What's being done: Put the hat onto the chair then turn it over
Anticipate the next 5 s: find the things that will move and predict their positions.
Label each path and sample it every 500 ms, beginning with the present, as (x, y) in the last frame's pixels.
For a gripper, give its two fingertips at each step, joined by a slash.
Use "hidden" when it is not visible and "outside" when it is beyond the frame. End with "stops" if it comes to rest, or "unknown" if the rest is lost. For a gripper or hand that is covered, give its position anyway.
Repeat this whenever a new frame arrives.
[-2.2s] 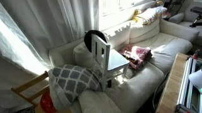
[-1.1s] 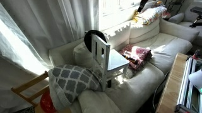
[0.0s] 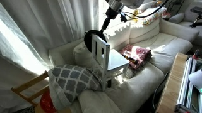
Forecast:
black hat: (95, 42) (95, 42) (95, 42) (96, 40) (100, 34) (110, 35) (118, 43) (120, 48) (117, 51) (115, 54) (115, 55)
gripper: (102, 29)/(101, 33) (102, 28)/(100, 32) (100, 31)/(97, 34) (97, 33)/(97, 33) (99, 25)/(99, 25) (110, 26)/(110, 26) (114, 39)/(114, 40) (112, 47)/(112, 47) (105, 45)/(105, 45) (103, 45)/(102, 45) (105, 43)/(99, 42)

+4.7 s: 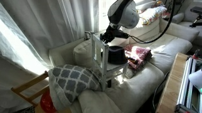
black hat: (114, 55) (115, 55) (116, 55) (116, 55) (116, 55) (116, 55) (116, 55) (115, 53) (113, 49) (113, 46) (115, 46)
gripper: (104, 45)/(101, 45) (106, 40)/(99, 40) (114, 35)/(108, 36) (123, 39)/(118, 40) (124, 42)/(120, 44) (123, 45)/(118, 46) (121, 49)/(119, 49) (118, 49)/(118, 49) (114, 43)/(113, 43) (116, 40)/(116, 41) (118, 43)/(118, 44)

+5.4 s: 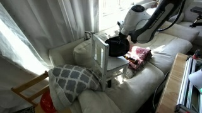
black hat: (117, 47) (115, 49) (114, 52) (113, 54) (111, 53) (112, 52) (113, 52) (114, 54) stops
gripper: (118, 44)/(117, 45) (117, 45)/(116, 46) (113, 53)/(113, 53) (114, 58)/(114, 58) (113, 57)/(113, 57) (114, 55)/(114, 56) (116, 56)/(117, 56) (114, 59)/(115, 59) (115, 62)/(115, 62) (114, 63)/(117, 66) (112, 64)/(120, 70)

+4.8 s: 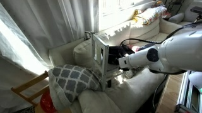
gripper: (113, 65)/(119, 69) (112, 64)/(121, 70) (115, 58)/(124, 65) (118, 51)/(127, 59) (115, 37)/(120, 46) (114, 29)/(116, 39) (113, 31)/(114, 40) (122, 39)/(122, 47) (127, 39)/(126, 45) (129, 22)/(128, 25) (128, 8)/(129, 9)

